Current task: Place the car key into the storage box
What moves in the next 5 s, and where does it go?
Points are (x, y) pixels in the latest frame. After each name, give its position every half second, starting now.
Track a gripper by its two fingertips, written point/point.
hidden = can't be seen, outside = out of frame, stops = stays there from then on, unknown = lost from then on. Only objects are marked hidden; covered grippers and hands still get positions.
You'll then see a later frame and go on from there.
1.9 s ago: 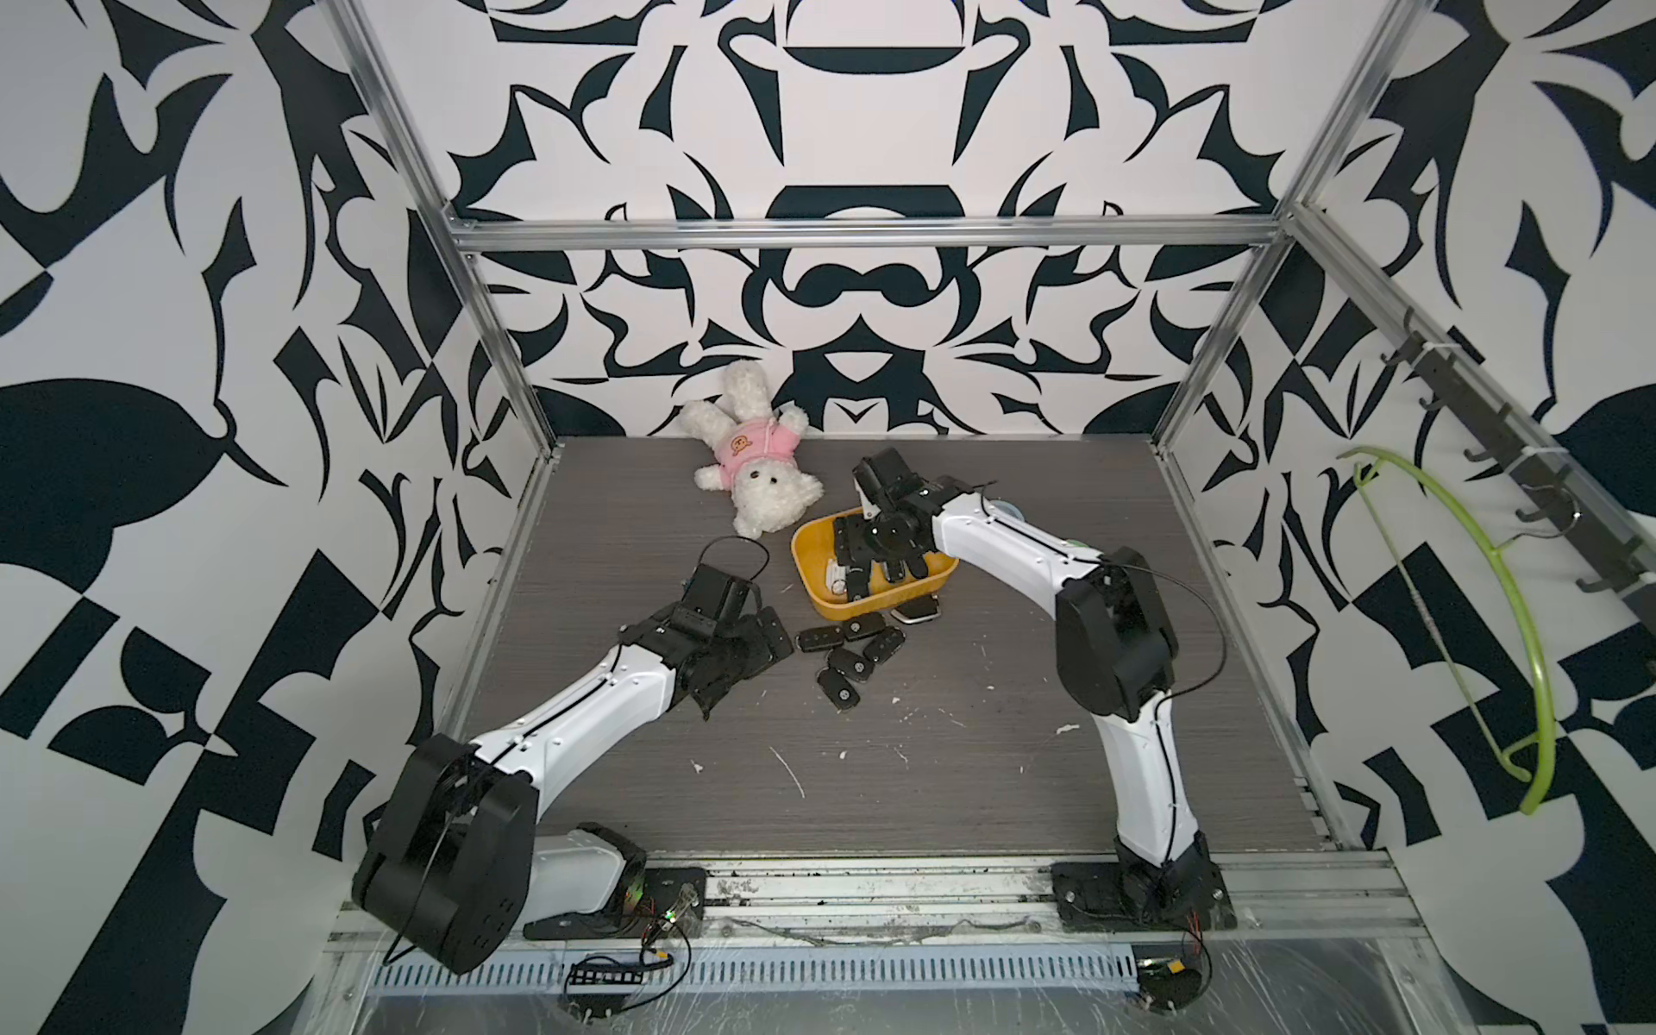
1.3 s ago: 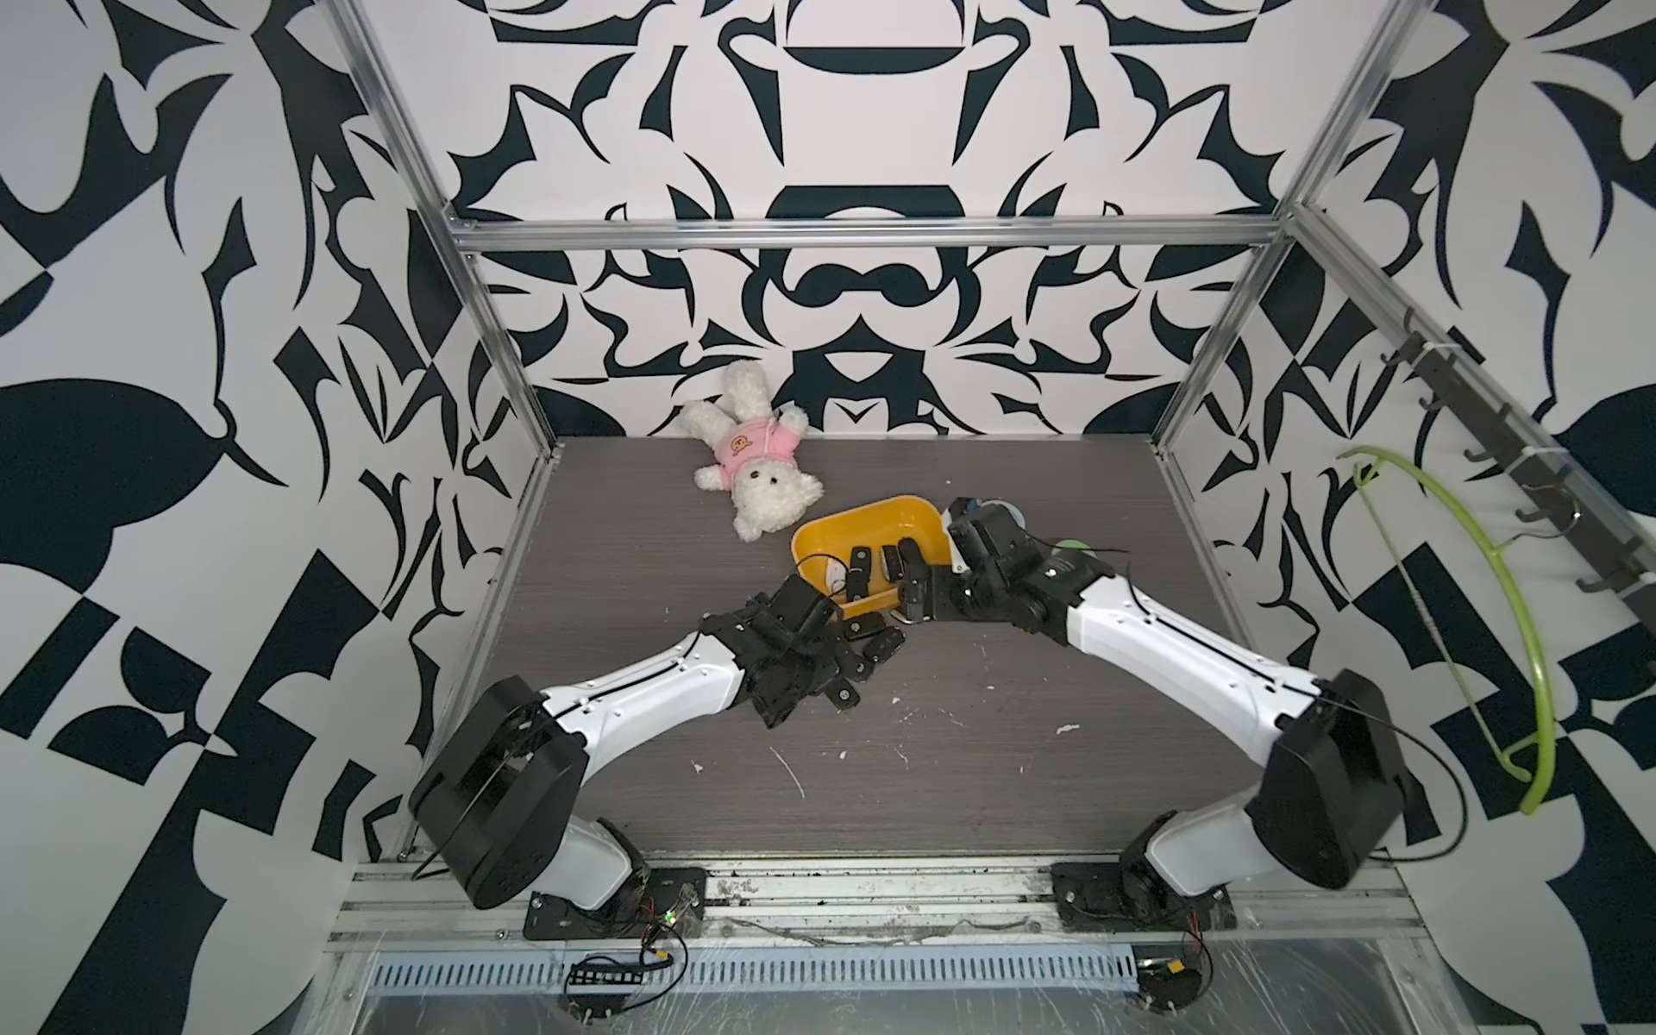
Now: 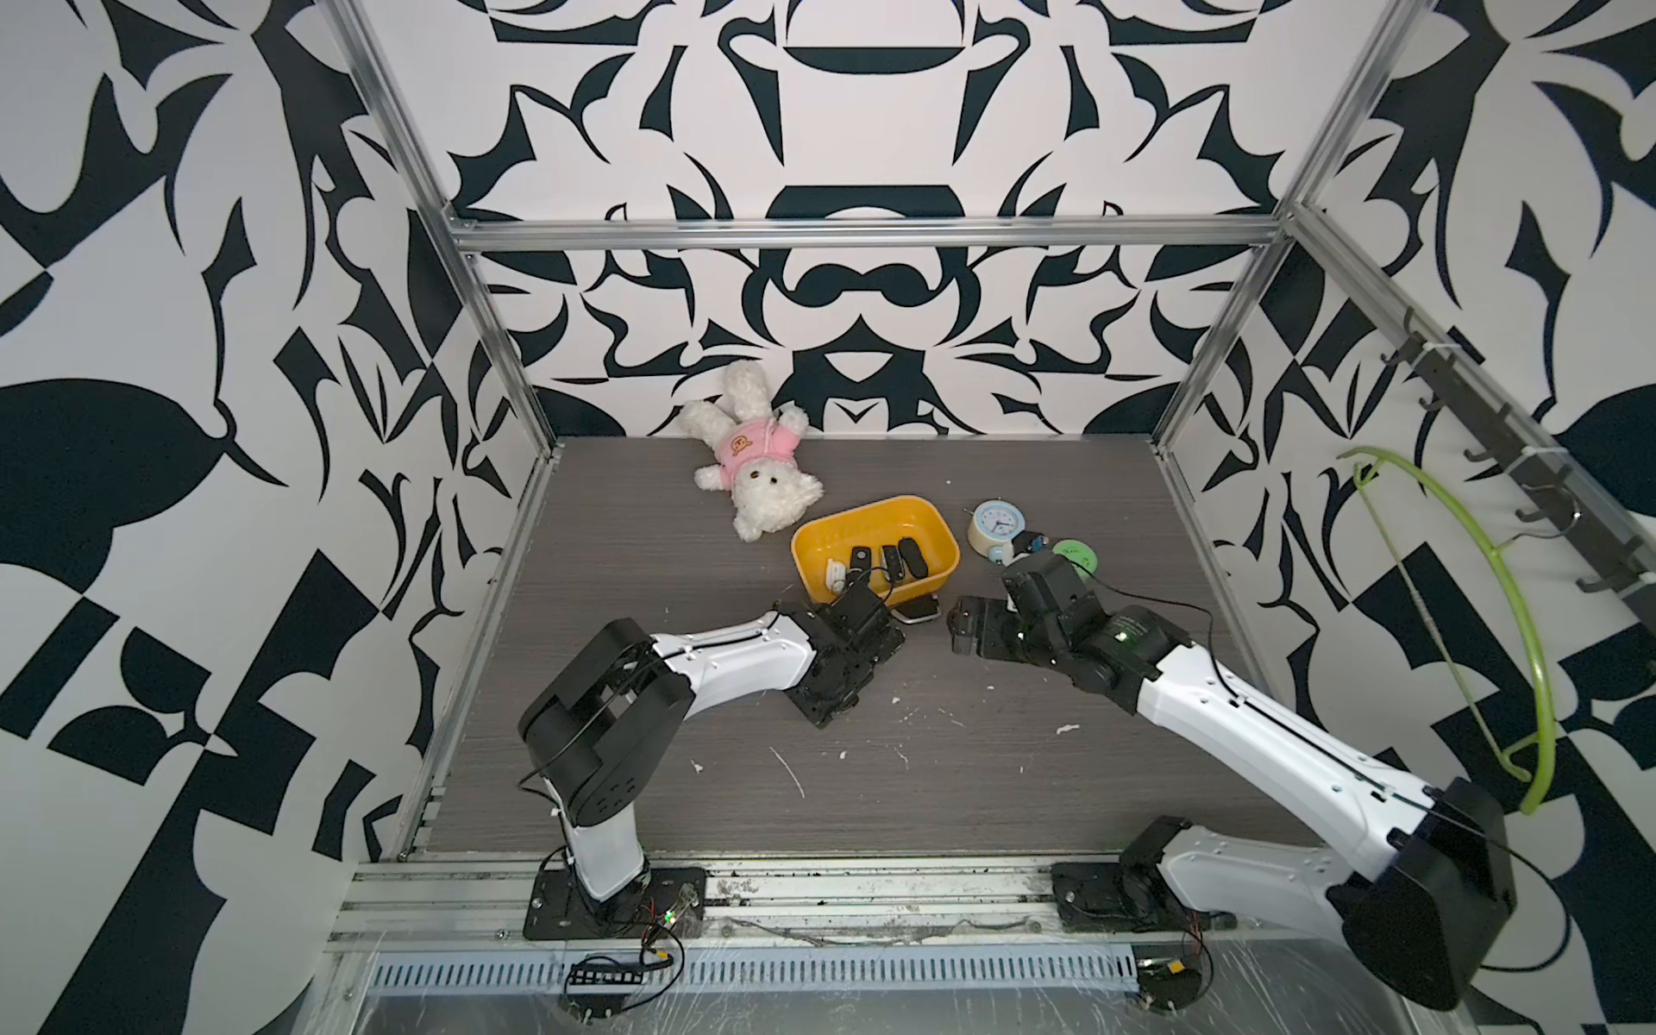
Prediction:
black oval car key: hidden hidden (836, 691) (823, 696) (785, 671) hidden hidden hidden (828, 598) stops
robot's left gripper: (826, 711)/(852, 685) (829, 710)/(855, 683) (831, 710)/(853, 689) (828, 710)/(845, 693) (778, 694)/(797, 678) (791, 574)/(812, 561) (833, 569)/(853, 560) (832, 586)/(852, 578) (822, 589)/(862, 572) (803, 566)/(862, 541) (754, 633)/(813, 601)
robot's right gripper: (946, 618)/(1010, 628) (948, 618)/(1012, 627) (949, 619)/(1013, 629) (954, 620)/(1019, 630) (952, 621)/(1017, 631) (951, 624)/(1016, 633) (951, 623)/(1016, 634) (951, 622)/(1016, 634) (945, 626)/(1009, 637) (908, 646)/(967, 646) (854, 614)/(905, 609)

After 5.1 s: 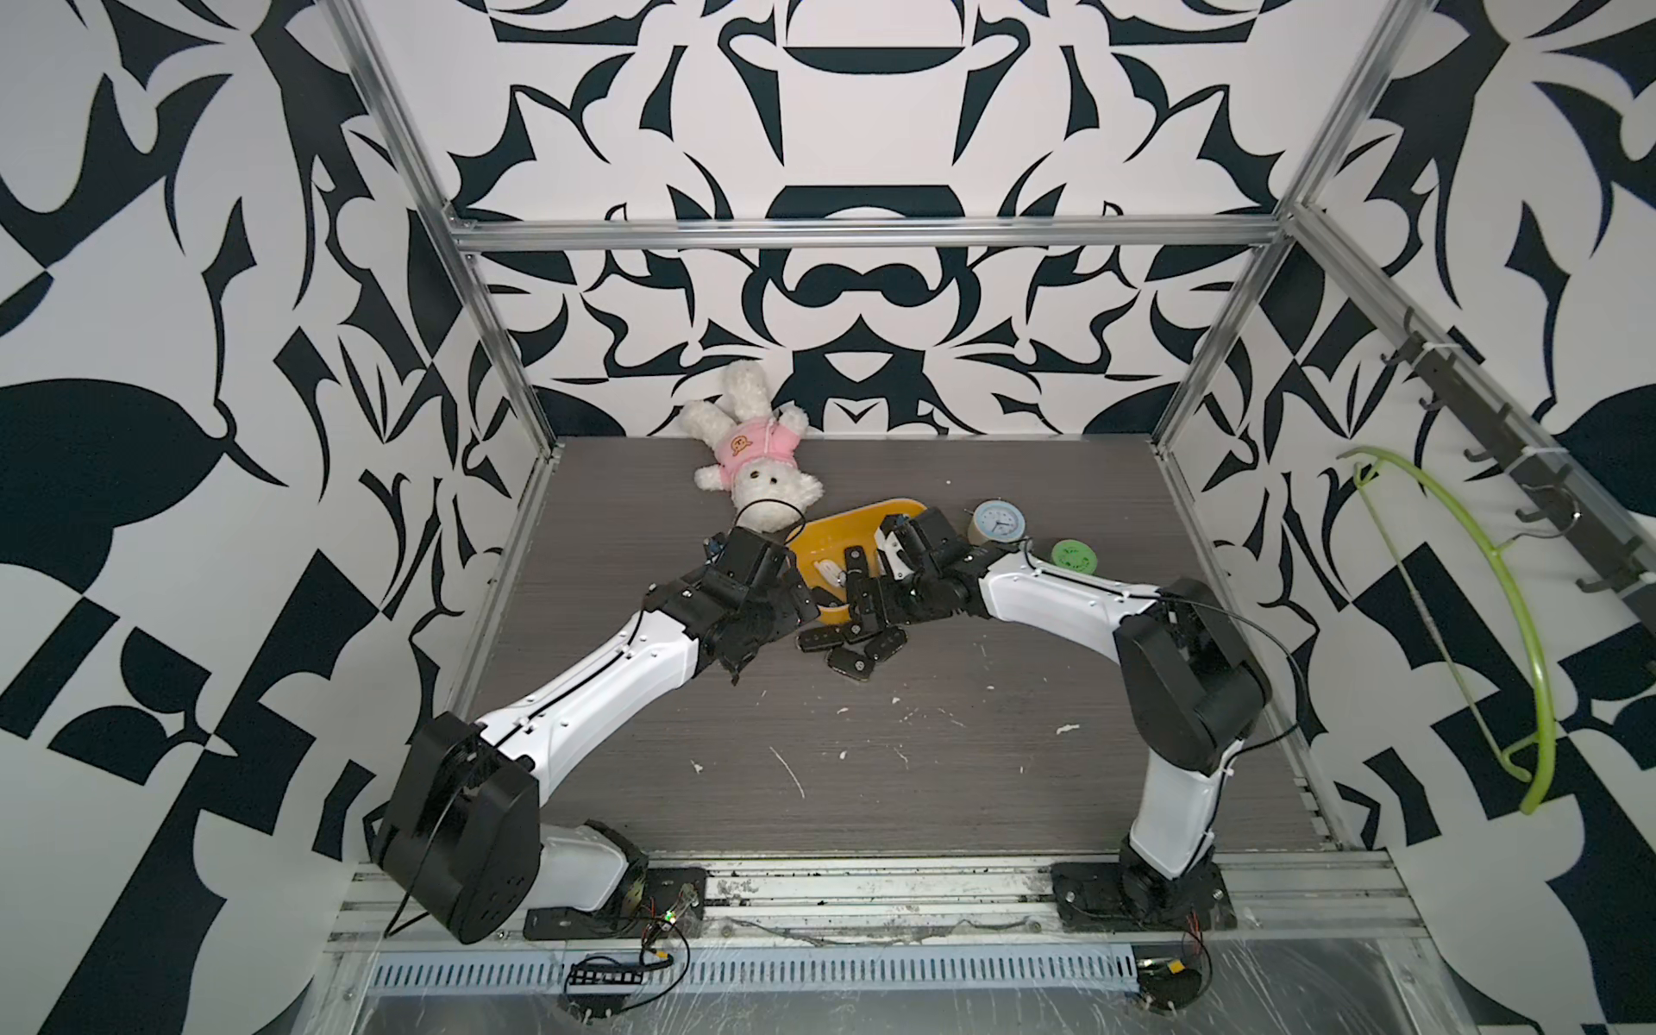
black car key with silver trim: hidden hidden (924, 621) (924, 623) (924, 624) (924, 624) (924, 624) (928, 618) (922, 586) (895, 558) (891, 562)
robot's left gripper: (750, 634)/(808, 600) (758, 630)/(813, 594) (761, 630)/(816, 593) (764, 628)/(818, 591) (765, 628)/(819, 591) (765, 628)/(819, 590) (765, 629)/(818, 590) (765, 629)/(818, 590) (739, 644)/(789, 601) (725, 650)/(773, 605) (715, 646)/(763, 599)
robot's right gripper: (849, 611)/(899, 604) (847, 621)/(894, 602) (857, 632)/(904, 613) (872, 609)/(923, 602) (907, 613)/(954, 614) (904, 612)/(947, 612) (910, 617)/(940, 617) (915, 616)/(938, 616) (919, 569)/(943, 569) (875, 530)/(898, 528) (875, 546)/(896, 545)

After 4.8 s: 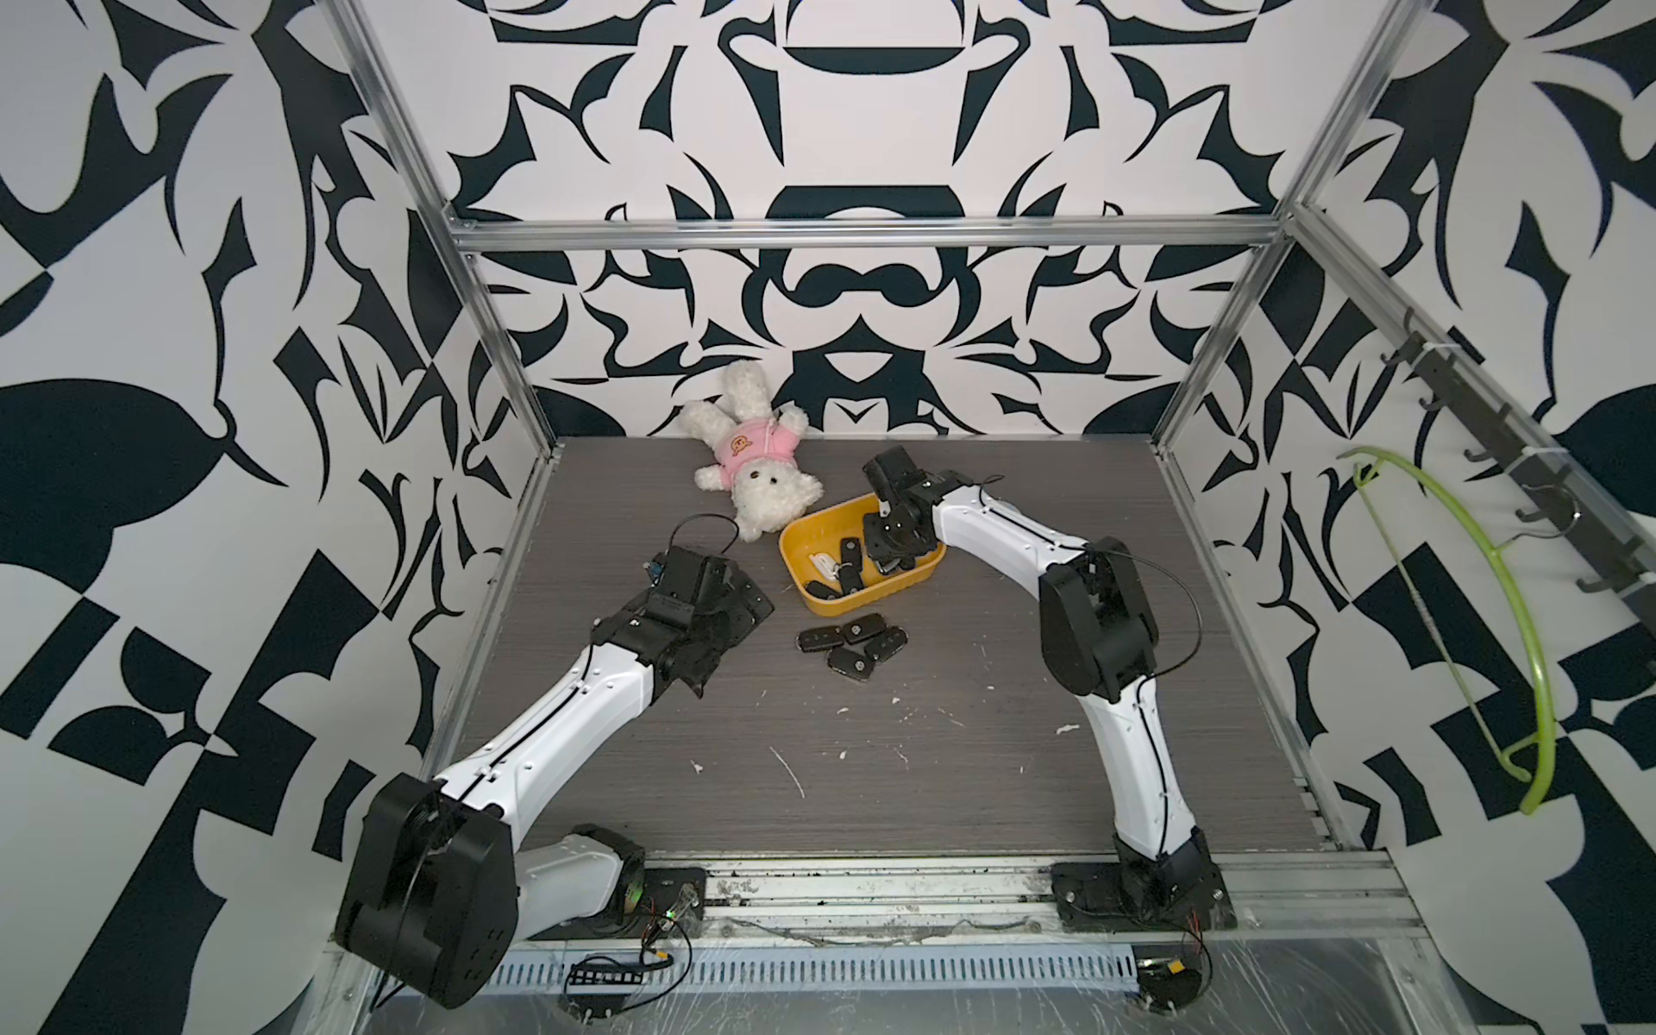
robot's right gripper: (872, 543)/(894, 541) (864, 545)/(898, 543) (874, 534)/(909, 533) (854, 663)/(887, 648) (840, 677)/(871, 657) (831, 673)/(858, 650) (832, 674)/(857, 648) (830, 686)/(853, 658) (832, 683)/(852, 660) (836, 678)/(848, 663) (832, 659)/(847, 645)

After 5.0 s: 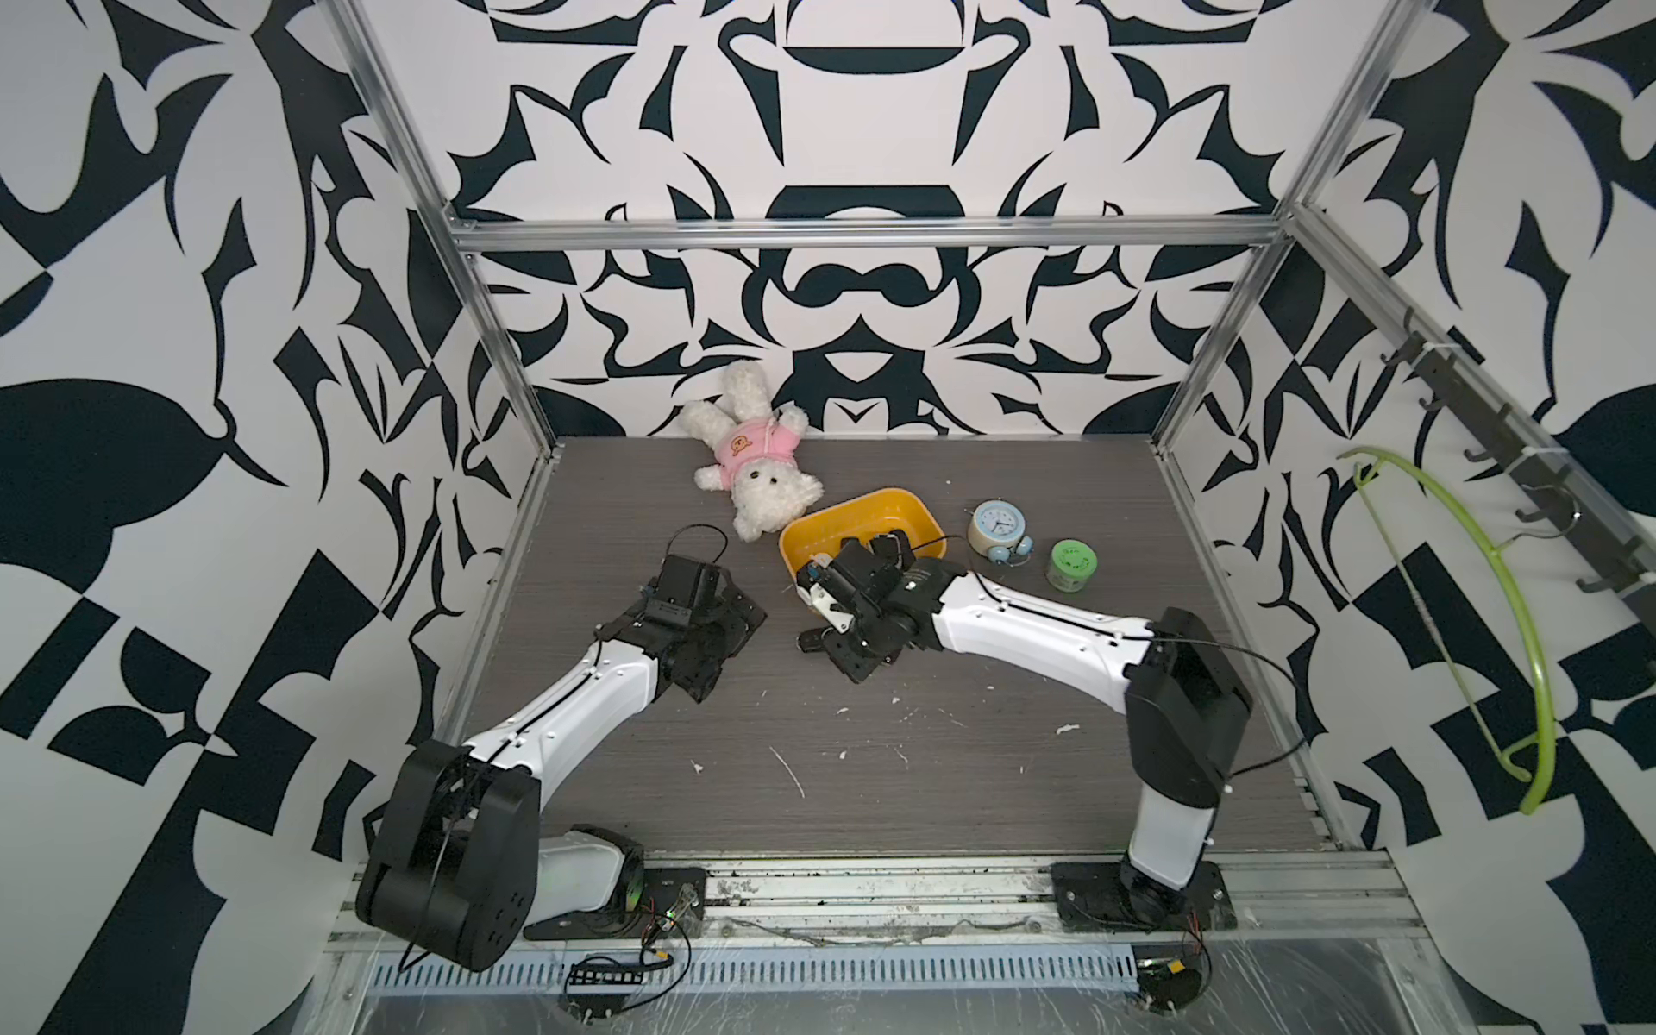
black car key with emblem: (854, 649) (867, 611) (854, 556) (854, 567) (851, 577) (851, 577) hidden hidden hidden hidden hidden
robot's left gripper: (719, 666)/(759, 613) (719, 661)/(758, 608) (717, 656)/(757, 605) (712, 664)/(754, 614) (720, 664)/(767, 620) (783, 643)/(844, 636) (811, 628)/(869, 645) (805, 625)/(859, 651) (814, 629)/(868, 655) (814, 641)/(852, 657) (813, 641)/(843, 655)
robot's right gripper: (832, 659)/(847, 645) (841, 603)/(859, 592) (838, 550)/(856, 543) (842, 563)/(860, 558) (836, 554)/(863, 547) (863, 555)/(923, 549) (922, 638)/(984, 645) (919, 629)/(980, 638) stops

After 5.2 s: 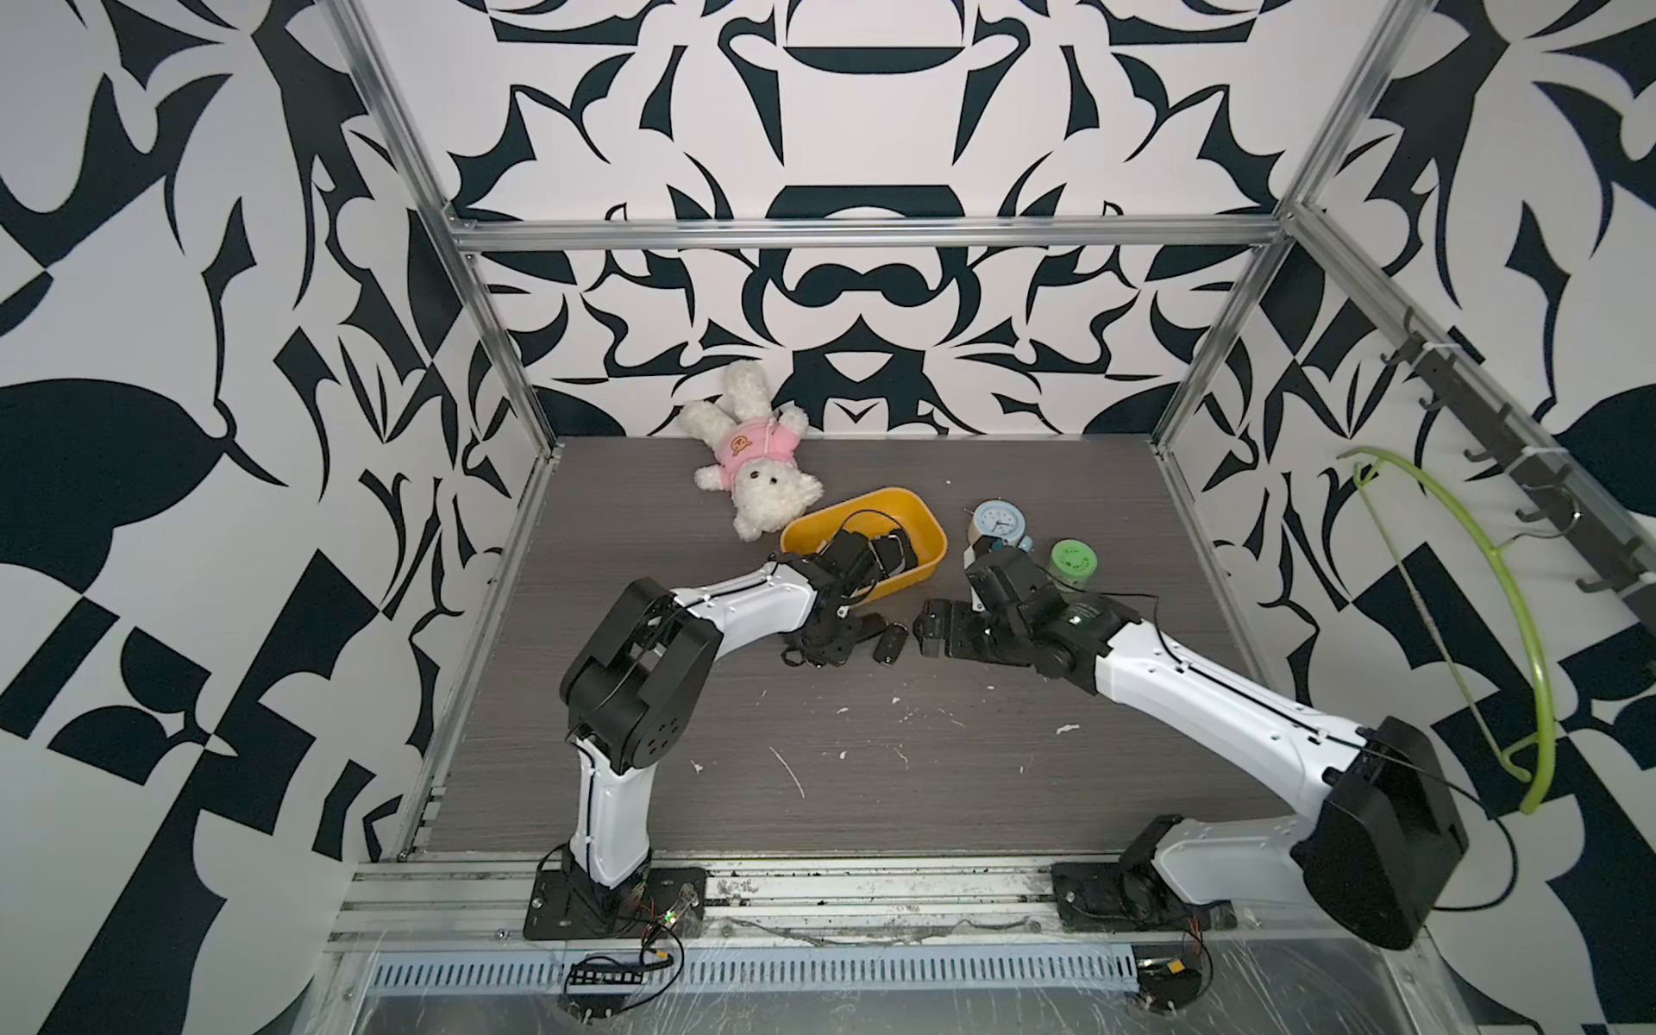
black rectangular car key: (823, 637) (823, 637) (812, 630) (824, 600) (838, 570) stops
robot's left gripper: (815, 643)/(840, 654) (817, 643)/(838, 652) (802, 637)/(824, 645) (832, 551)/(856, 555) (822, 557)/(844, 558) (812, 566)/(841, 566) (795, 539)/(857, 534) (745, 583)/(812, 570) (723, 615)/(789, 594) stops
robot's right gripper: (913, 627)/(973, 636) (913, 625)/(974, 634) (912, 619)/(972, 628) (913, 617)/(974, 627) (916, 612)/(977, 623) (917, 614)/(977, 625) (908, 637)/(966, 645) (860, 661)/(919, 658) (859, 659)/(918, 655) (858, 654)/(915, 650) (876, 644)/(918, 643)

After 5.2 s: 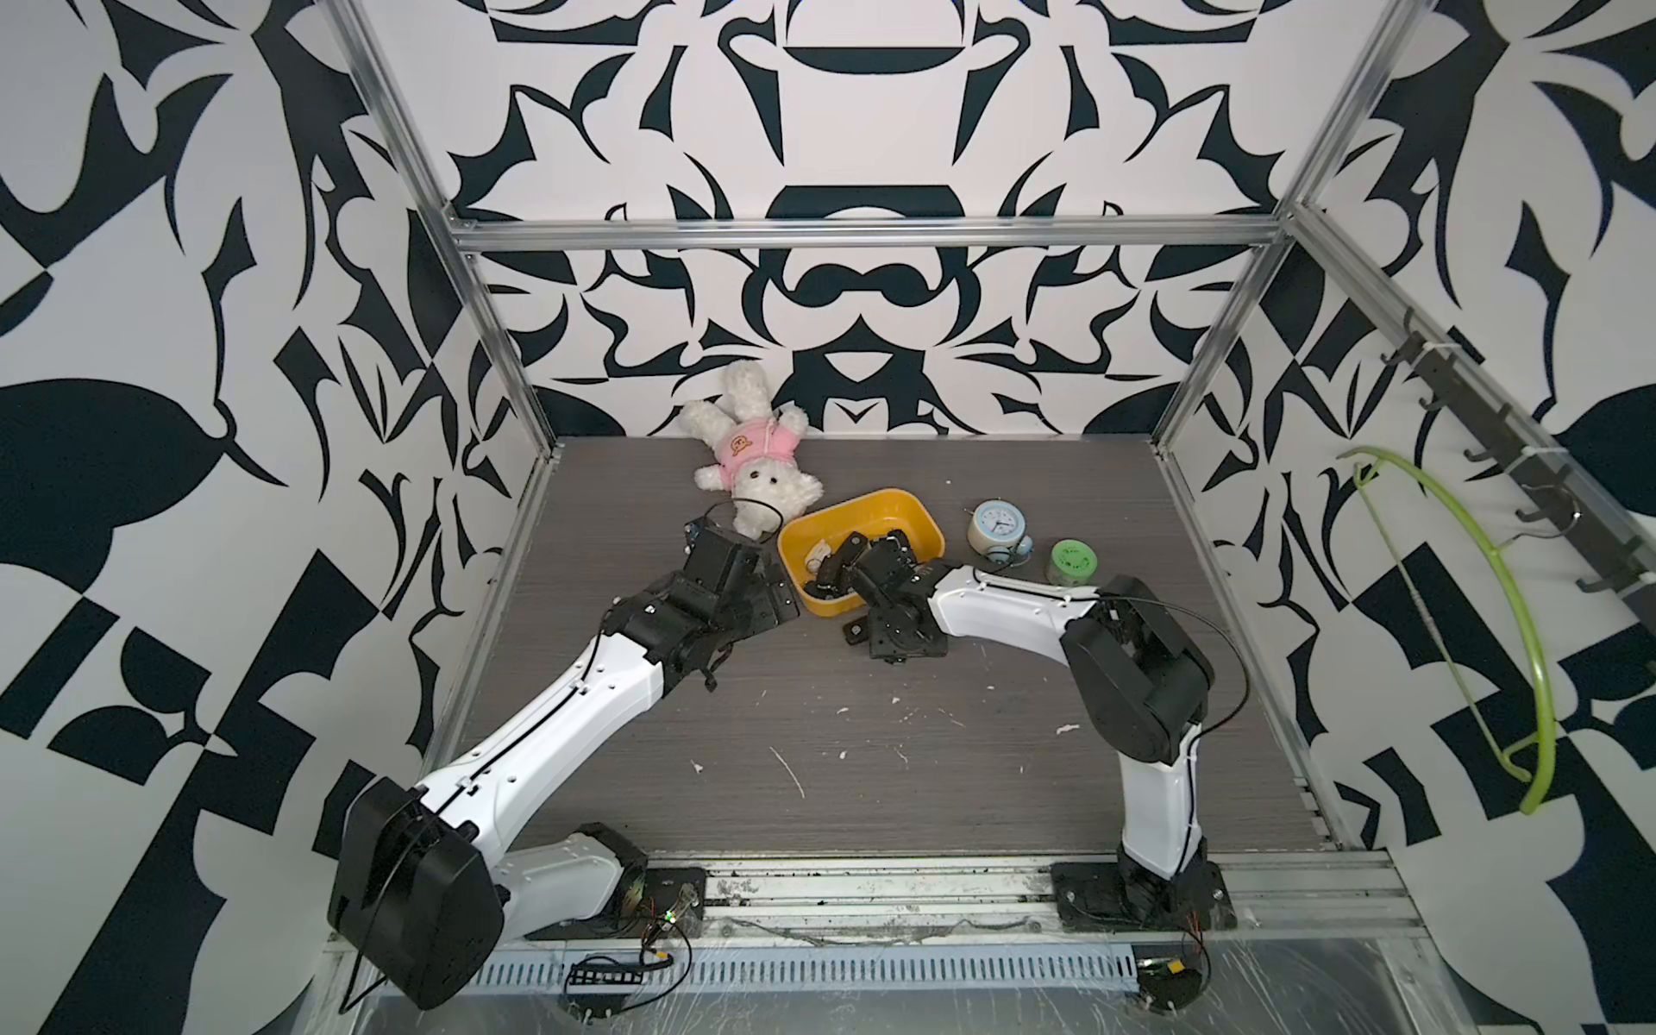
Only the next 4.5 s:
black tapered car key: (890, 644) (895, 644) (895, 644) (901, 609) (880, 573) (859, 564) (860, 570) (862, 572) hidden hidden
robot's left gripper: (724, 615)/(788, 589) (724, 615)/(788, 589) (724, 614)/(786, 587) (716, 636)/(778, 608) (714, 652)/(773, 621) (714, 652)/(773, 620) (723, 649)/(783, 622) (779, 671)/(844, 670) (822, 658)/(884, 669) (837, 637)/(896, 653)
robot's right gripper: (883, 641)/(920, 642) (890, 640)/(910, 641) (891, 641)/(911, 642) (904, 609)/(925, 609) (868, 553)/(888, 552) (848, 563)/(866, 563) (834, 549)/(870, 547) (868, 550)/(929, 555) (937, 630)/(998, 647) (945, 626)/(1007, 644)

